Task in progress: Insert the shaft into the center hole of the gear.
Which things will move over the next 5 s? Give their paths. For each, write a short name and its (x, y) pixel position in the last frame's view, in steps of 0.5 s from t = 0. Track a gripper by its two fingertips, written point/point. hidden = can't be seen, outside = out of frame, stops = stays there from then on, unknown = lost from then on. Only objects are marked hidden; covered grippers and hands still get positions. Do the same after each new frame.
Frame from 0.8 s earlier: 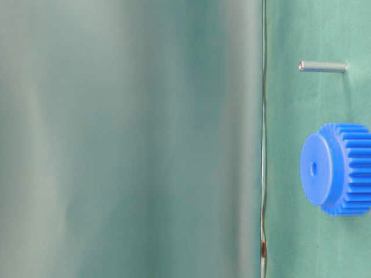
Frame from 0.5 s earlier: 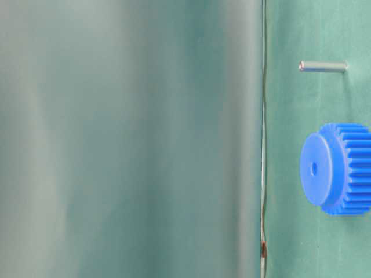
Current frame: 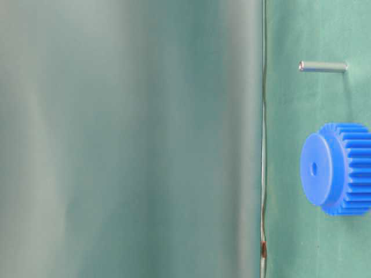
silver metal shaft: (323, 67) (323, 67) (323, 67) (323, 67) (322, 68) (297, 67) (275, 81) (274, 140) (283, 174) (286, 174) (281, 173)
black robot gripper: outside outside (309, 72)/(287, 70) (311, 69)/(297, 67) (312, 67)/(303, 65) (287, 66)/(279, 64) (265, 80)/(257, 78) (263, 140)/(255, 138) (272, 176)/(264, 173) (276, 177)/(268, 174) (270, 176)/(262, 173)

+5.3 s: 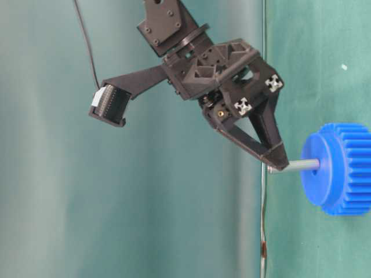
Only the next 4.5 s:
silver metal shaft: (294, 166) (293, 167) (289, 168) (290, 170) (300, 171) (317, 170) (325, 170) (328, 170) stops
black robot gripper: (282, 169)/(274, 167) (282, 171)/(273, 168) (278, 171)/(269, 169) (280, 173)/(272, 170) (291, 174)/(283, 171) (308, 172)/(300, 169) (312, 172)/(302, 168) (283, 163)/(273, 159) (212, 143)/(205, 139) (168, 131)/(163, 127)

